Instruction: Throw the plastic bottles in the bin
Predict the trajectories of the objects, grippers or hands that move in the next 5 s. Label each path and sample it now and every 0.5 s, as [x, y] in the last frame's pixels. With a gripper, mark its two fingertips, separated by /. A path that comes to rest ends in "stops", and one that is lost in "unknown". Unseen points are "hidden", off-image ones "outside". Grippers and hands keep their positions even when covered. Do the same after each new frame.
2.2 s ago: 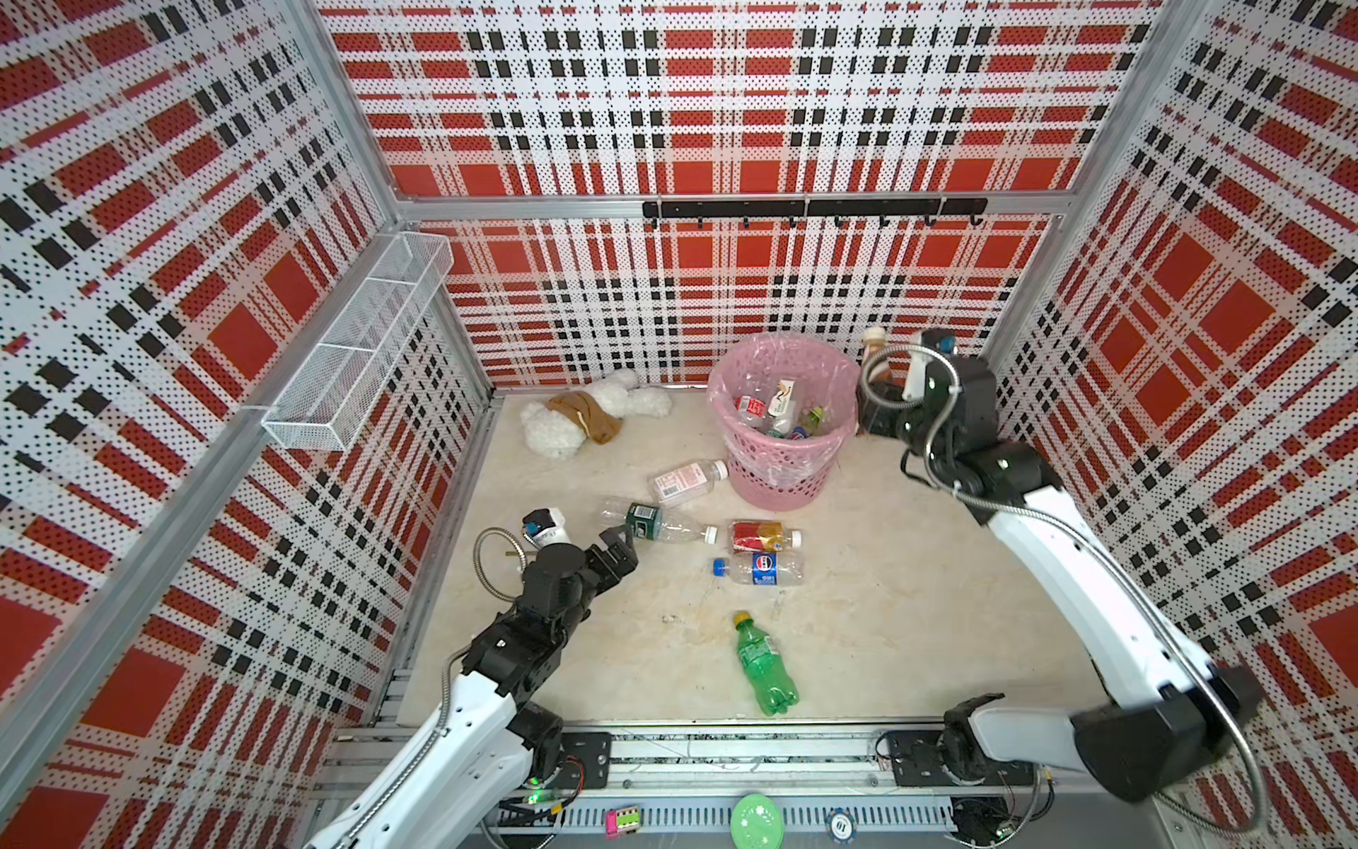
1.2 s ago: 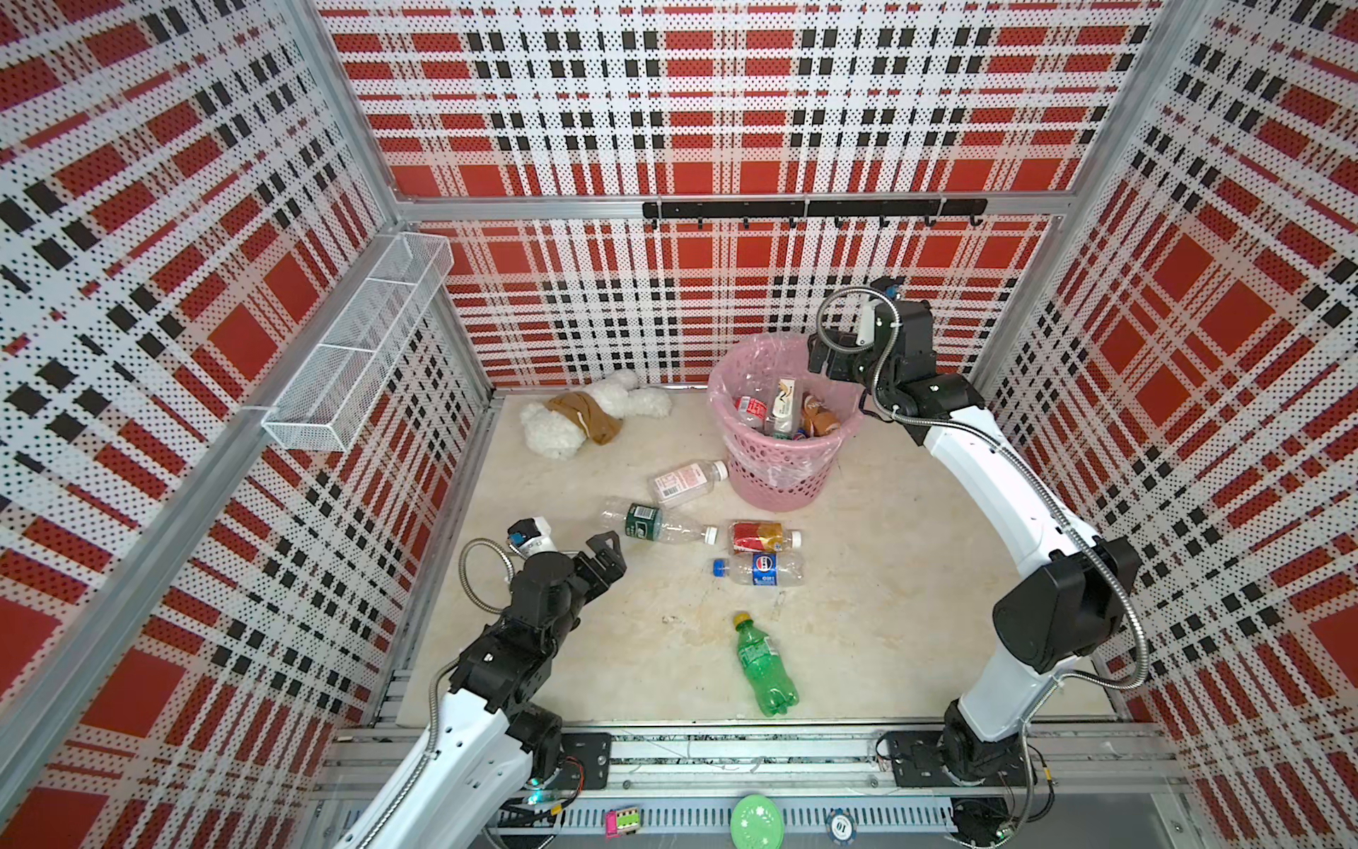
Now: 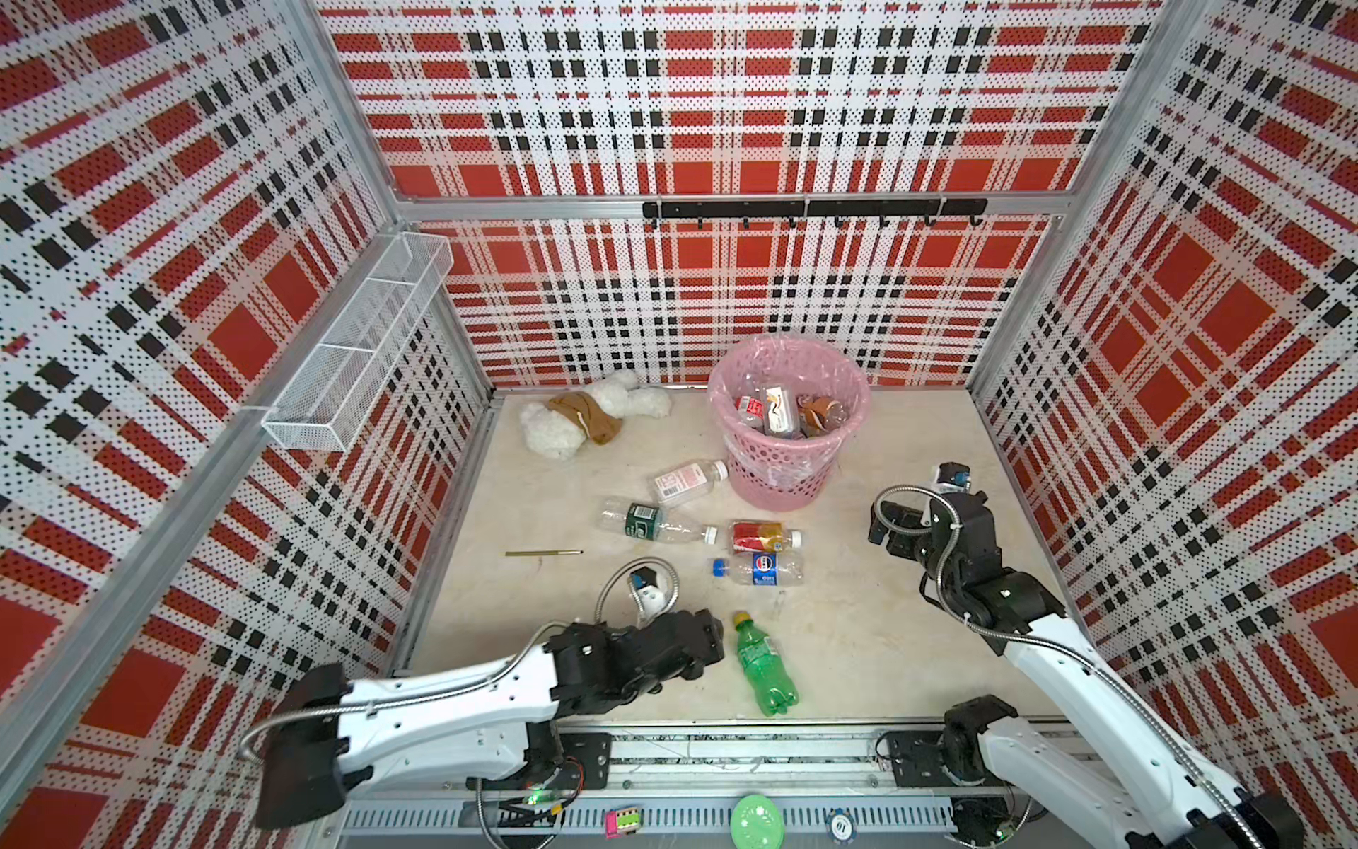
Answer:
green soda bottle: [764, 664] [764, 664] [766, 664] [757, 645] [634, 486] [743, 377] [822, 342] [818, 364] [811, 399] [800, 380] [800, 380]
robot's left gripper: [668, 645]/[721, 626] [723, 663]/[778, 650] [755, 674]/[789, 666] [750, 645]/[782, 637] [636, 497]/[661, 483] [777, 338]/[804, 335] [816, 347]/[838, 343] [809, 349]/[851, 342] [732, 308]/[791, 309] [582, 553]/[639, 540] [576, 542]/[628, 520]
robot's right gripper: [873, 506]/[927, 520] [877, 518]/[930, 533] [880, 533]/[933, 547] [877, 534]/[930, 548] [871, 529]/[924, 544] [874, 523]/[926, 541] [876, 524]/[926, 544] [875, 527]/[925, 547] [871, 529]/[921, 548] [851, 522]/[899, 536] [787, 553]/[834, 542]

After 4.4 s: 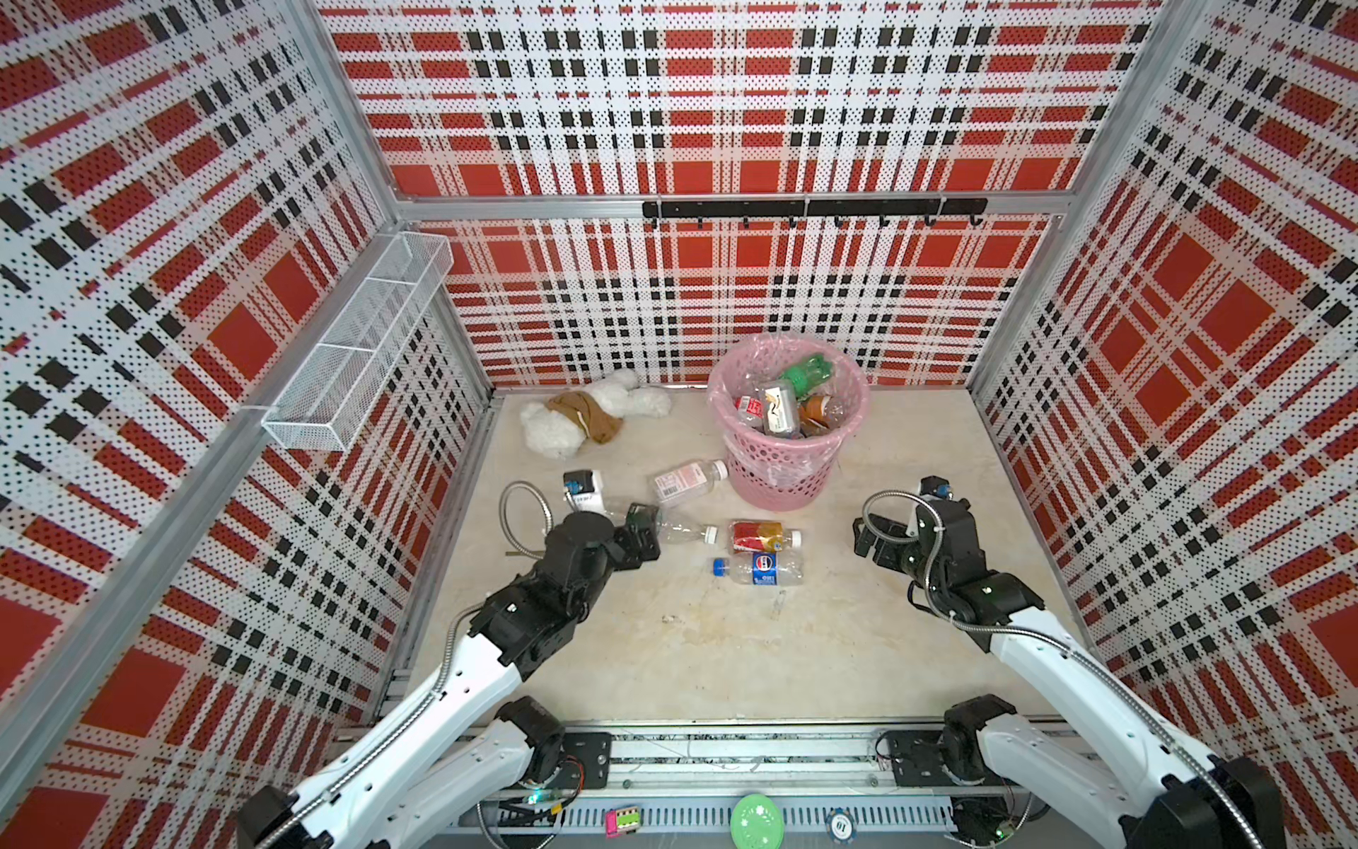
blue-label Pepsi bottle: [760, 569] [760, 569] [760, 569] [759, 569] [755, 568] [742, 565] [760, 496] [803, 384] [808, 380] [811, 402] [811, 401]
robot's left gripper: [596, 520]/[654, 512] [576, 540]/[629, 519] [564, 554]/[611, 525] [563, 555]/[608, 525] [560, 557]/[605, 526] [558, 559]/[602, 528] [554, 559]/[598, 527] [549, 565]/[593, 532] [548, 569]/[592, 535] [558, 567]/[603, 535] [582, 512]/[637, 500]
robot's right gripper: [855, 523]/[904, 538] [804, 547]/[852, 542] [751, 574]/[795, 551] [739, 587]/[781, 559] [738, 589]/[776, 562] [733, 595]/[759, 576] [721, 521]/[748, 503] [803, 372]/[836, 368] [792, 364]/[826, 360] [825, 358]/[889, 355] [855, 457]/[916, 459]

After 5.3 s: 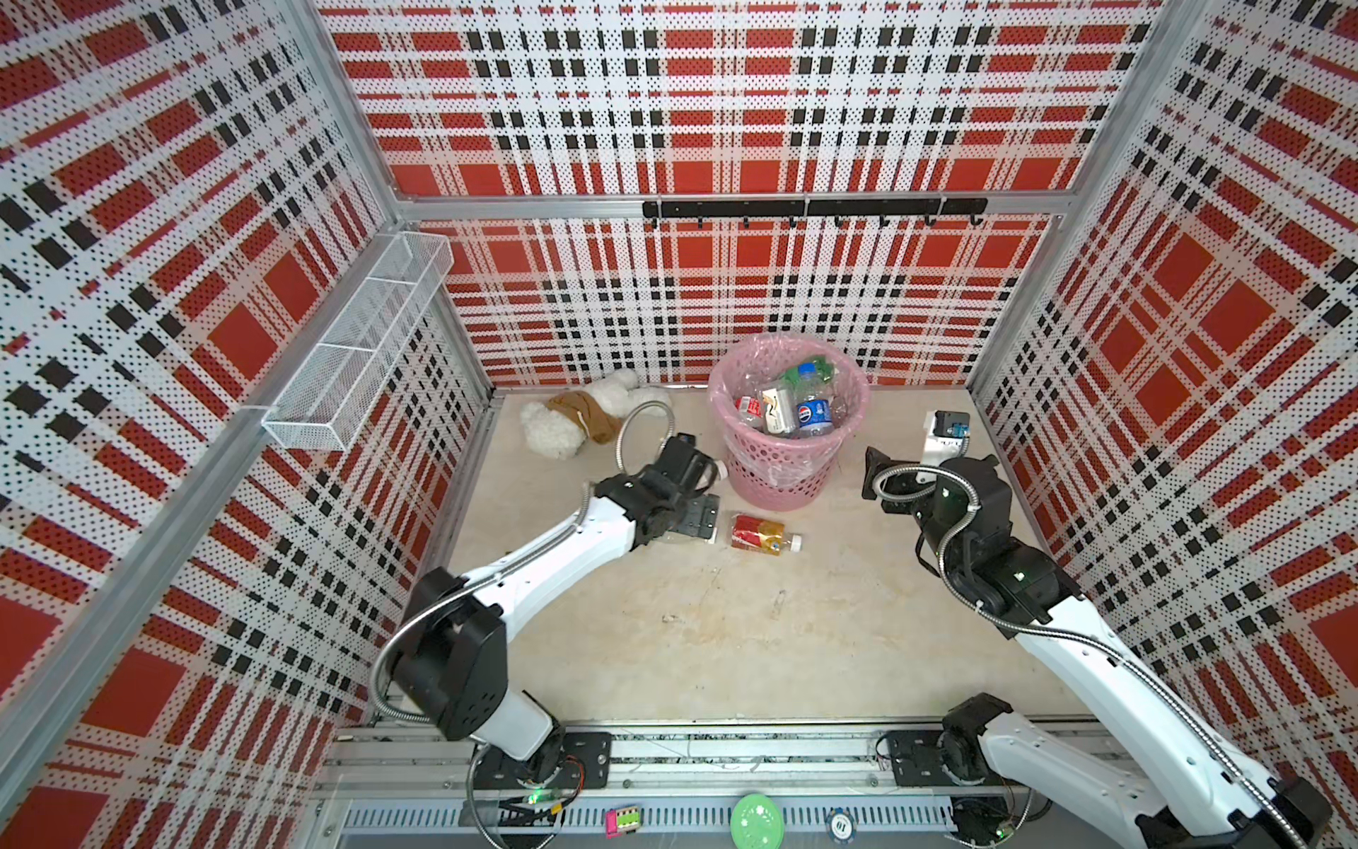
red-label orange drink bottle: [764, 535] [764, 535] [768, 536] [780, 546] hidden hidden [772, 539] [738, 374] [757, 355] [747, 374] [741, 384]
robot's left gripper: [654, 500]/[708, 514] [719, 515]/[758, 553] [734, 514]/[768, 553] [757, 539]/[789, 583] [771, 536]/[804, 579] [769, 555]/[791, 581] [746, 541]/[771, 564] [725, 352]/[759, 365] [756, 345]/[785, 355] [739, 337]/[792, 352] [677, 334]/[744, 350]
robot's right gripper: [868, 450]/[931, 454] [878, 461]/[941, 466] [885, 464]/[949, 469] [885, 463]/[949, 470] [884, 465]/[948, 471] [884, 465]/[948, 472] [887, 466]/[950, 474] [894, 467]/[957, 476] [899, 470]/[963, 480] [897, 471]/[961, 481] [878, 472]/[940, 479]

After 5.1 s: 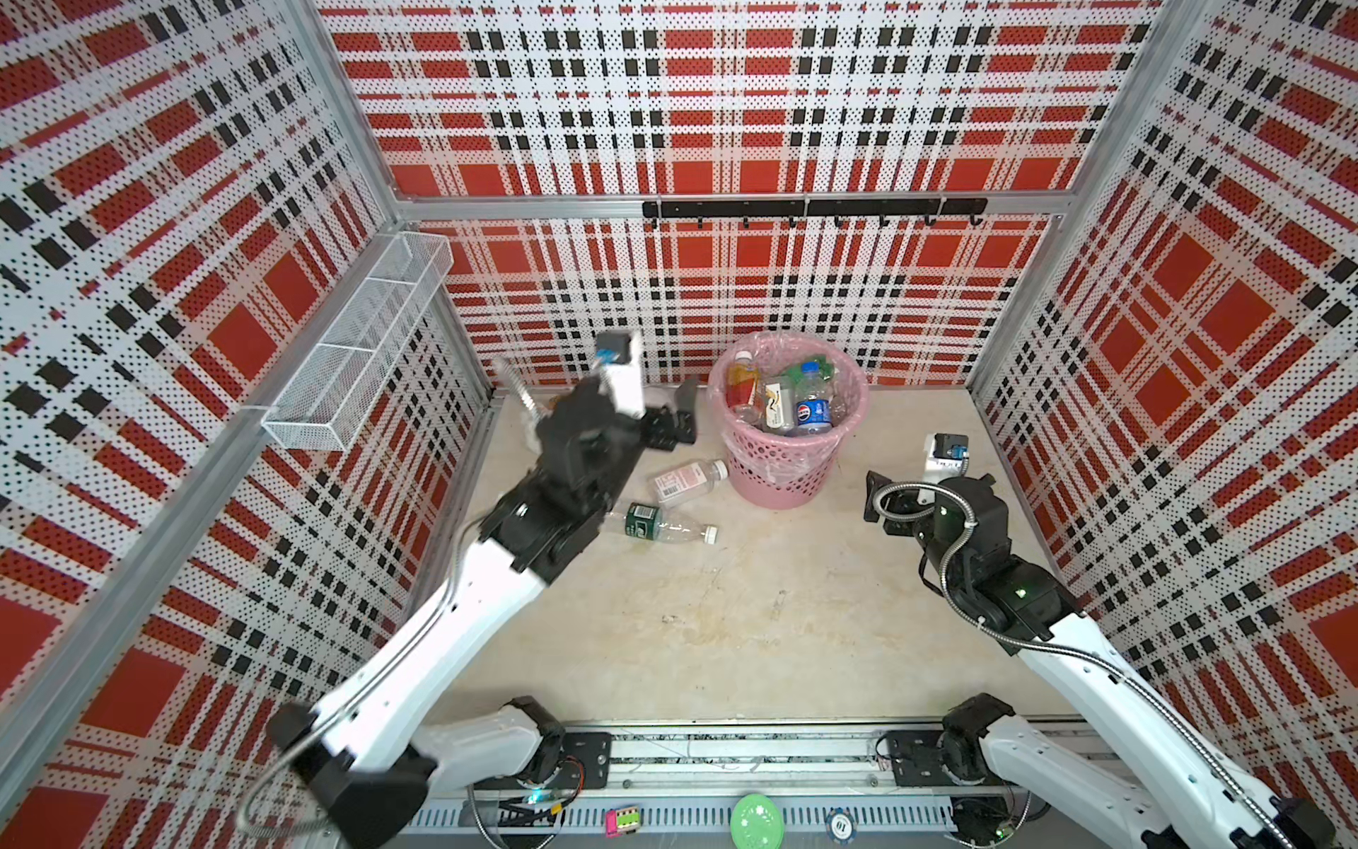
green-label clear bottle: [656, 522] [656, 522] [656, 522] [655, 522] [668, 500] [750, 390] [789, 346] [793, 339] [781, 362] stops
robot's left gripper: [626, 374]/[694, 381] [513, 546]/[567, 515] [499, 556]/[550, 521] [502, 557]/[552, 522] [500, 559]/[551, 523] [505, 551]/[554, 516] [525, 539]/[571, 506] [536, 540]/[582, 509] [556, 528]/[602, 501] [629, 489]/[682, 494] [662, 465]/[707, 482]
robot's right gripper: [869, 475]/[929, 480] [732, 506]/[781, 479] [650, 544]/[686, 506] [638, 543]/[669, 509] [643, 544]/[662, 523] [684, 450]/[712, 429] [794, 379]/[827, 373] [781, 361]/[821, 356] [820, 352]/[883, 343] [868, 449]/[928, 450] [878, 450]/[939, 454]

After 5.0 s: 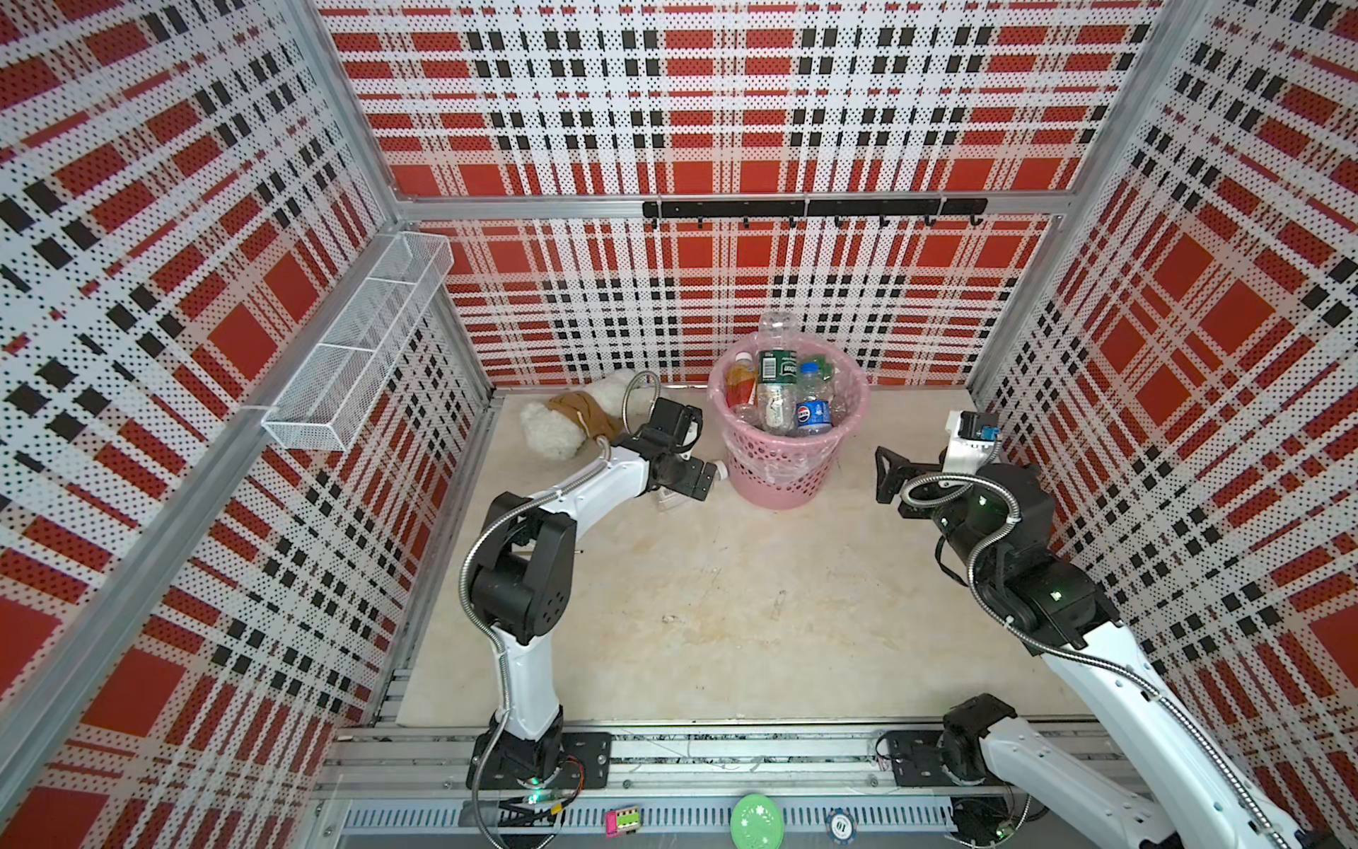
pink-label clear bottle: [685, 482] [680, 480] [672, 458] [731, 387] [854, 331] [840, 350] [841, 391] stops
robot's left gripper: [662, 465]/[707, 482] [664, 487]/[696, 500] [651, 483]/[683, 491] [692, 401]/[732, 413] [833, 360]/[871, 374] [812, 355]/[848, 362] [807, 346]/[862, 355] [725, 297]/[793, 310] [545, 472]/[610, 464] [528, 531]/[588, 518] [519, 523]/[578, 507]
robot's right gripper: [878, 450]/[939, 454] [879, 450]/[939, 453] [880, 449]/[940, 453] [897, 457]/[959, 463] [928, 517]/[991, 530] [915, 524]/[975, 538] [908, 518]/[967, 532] [903, 505]/[963, 516] [876, 452]/[933, 462] [919, 465]/[974, 484] [879, 375]/[933, 388]

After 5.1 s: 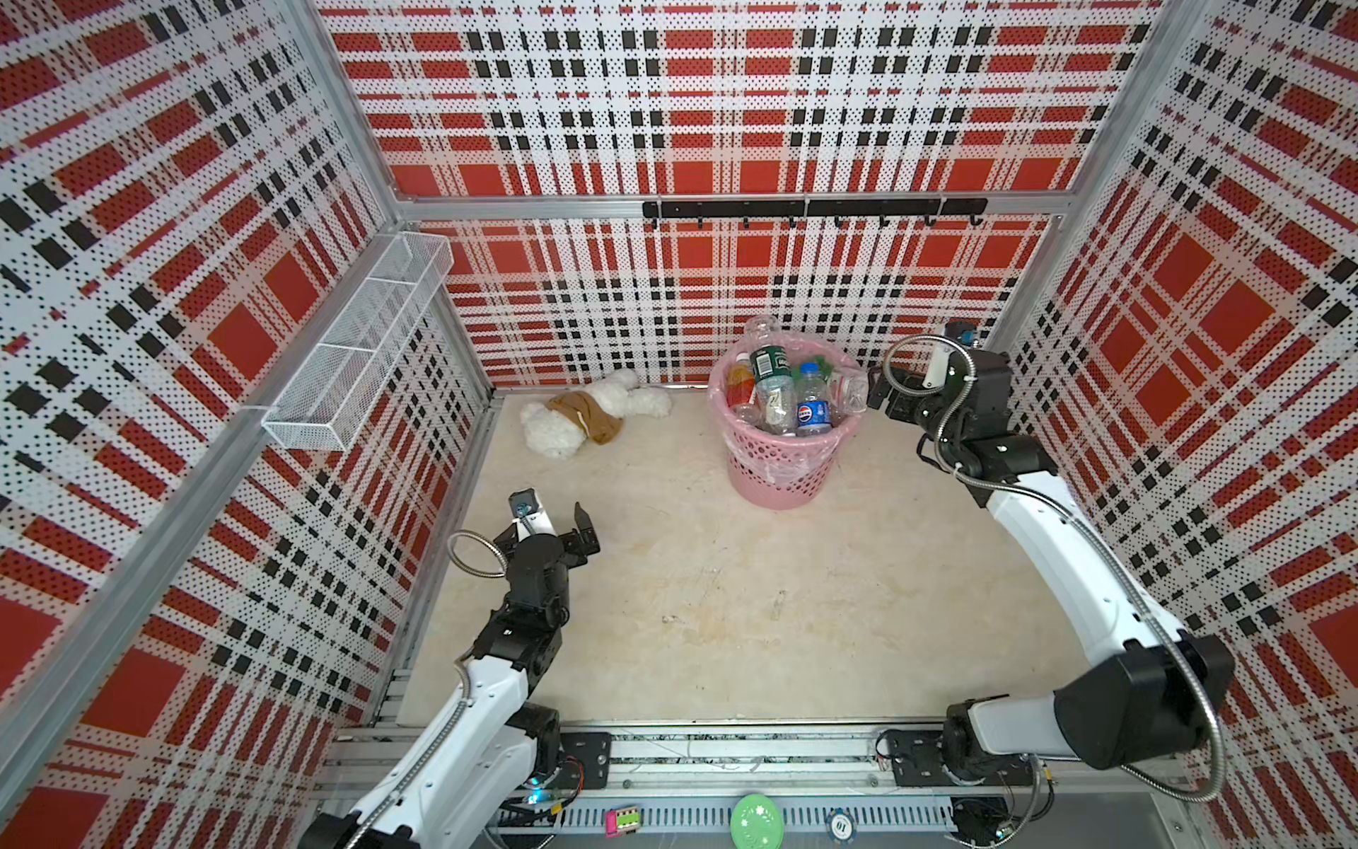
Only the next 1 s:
robot's right gripper: [870, 372]/[922, 385] [867, 377]/[919, 390] [902, 525]/[957, 532]

